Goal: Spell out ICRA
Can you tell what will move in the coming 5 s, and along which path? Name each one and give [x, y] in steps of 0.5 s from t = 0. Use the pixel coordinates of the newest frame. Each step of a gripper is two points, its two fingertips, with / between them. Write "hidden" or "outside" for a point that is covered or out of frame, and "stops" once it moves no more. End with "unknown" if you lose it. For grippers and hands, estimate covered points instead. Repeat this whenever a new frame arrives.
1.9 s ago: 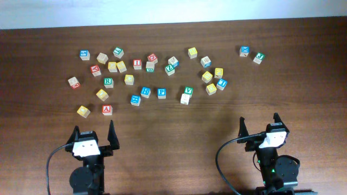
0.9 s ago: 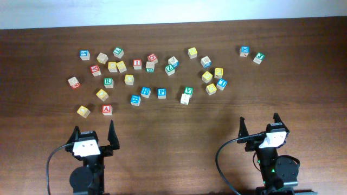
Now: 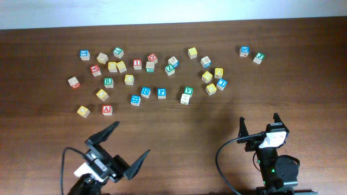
robot's left gripper: [117, 121]/[144, 145] [102, 91]/[132, 109] [109, 90]/[135, 103] [104, 94]/[130, 98] [119, 94]/[147, 97] [99, 88]/[129, 83] [99, 94]/[128, 88] [103, 101]/[130, 96] [116, 99]/[141, 95] [84, 104]/[110, 94] [76, 102]/[102, 91]

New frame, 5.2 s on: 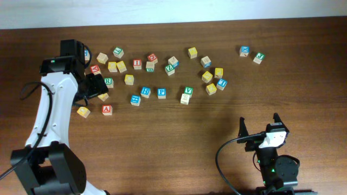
robot's left gripper: [75, 103]/[101, 92] [74, 111]/[102, 99] [79, 94]/[104, 81] [47, 119]/[72, 96] [47, 138]/[69, 112] [48, 139]/[69, 113] [48, 140]/[70, 114] [49, 138]/[70, 112] [52, 134]/[75, 110] [62, 130]/[84, 108] [73, 118]/[98, 102]
robot's right gripper: [242, 118]/[270, 116] [242, 118]/[270, 116] [242, 118]/[270, 116] [239, 119]/[266, 115] [221, 147]/[243, 119] [228, 119]/[254, 90] [204, 99]/[209, 88] [179, 108]/[204, 105] [168, 90]/[193, 88] [177, 94]/[200, 98] [211, 79]/[235, 87]

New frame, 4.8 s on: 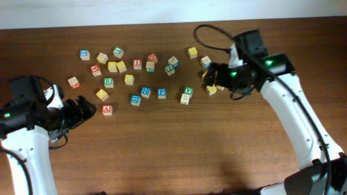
red letter I block: [137, 64] [137, 64] [137, 64] [137, 64] [137, 64] [137, 64] hidden [134, 90] [150, 113] [161, 129] hidden
robot's left gripper: [68, 128]/[92, 111] [80, 117]/[102, 101] [90, 93]/[110, 82] [108, 49]/[133, 46] [126, 55]/[140, 53] [132, 63]/[143, 61] [135, 63]/[139, 63] [129, 68]/[134, 68] [160, 128]/[165, 128] [158, 130]/[162, 129] [154, 115]/[159, 115]
robot's right gripper: [204, 80]/[228, 87] [219, 78]/[245, 85] [219, 75]/[245, 82] [244, 69]/[271, 77] stops

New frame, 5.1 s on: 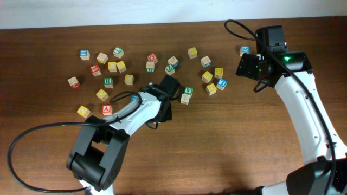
robot's left gripper: [154, 117]/[158, 117] [147, 118]/[167, 117] [114, 88]/[142, 79] [100, 94]/[128, 82] [96, 89]/[125, 79] [105, 98]/[132, 91] [76, 110]/[102, 96] [124, 90]/[147, 85] [106, 84]/[132, 76] [97, 75]/[120, 64] [115, 89]/[138, 82]

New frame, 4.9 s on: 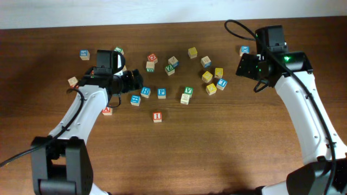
yellow letter C block: hidden [129, 80] [129, 80] [129, 80] [129, 80] [129, 80] hidden hidden hidden [120, 148] [118, 152]
robot's left gripper: [117, 87]/[140, 80] [84, 103]/[109, 90] [66, 111]/[90, 94] [85, 99]/[106, 83] [92, 78]/[111, 65] [119, 69]/[138, 68] [124, 78]/[137, 78] [127, 78]/[134, 78] [125, 78]/[131, 78] [122, 129]/[129, 128] [124, 126]/[133, 123]

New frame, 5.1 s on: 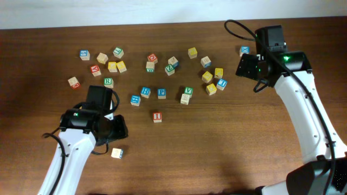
yellow letter C block: [117, 153] [119, 154] [122, 155] [127, 152] [129, 151] [133, 150] hidden [118, 132] hidden hidden [118, 130]
robot's left gripper: [112, 134]/[125, 130] [111, 153]/[129, 146] [119, 150]/[137, 147] [123, 156]/[132, 154] [116, 146]/[134, 142] [129, 152]/[139, 151] [123, 116]/[127, 116] [112, 130]/[121, 132] [110, 129]/[114, 130] [106, 126]/[114, 128] [118, 106]/[127, 105]

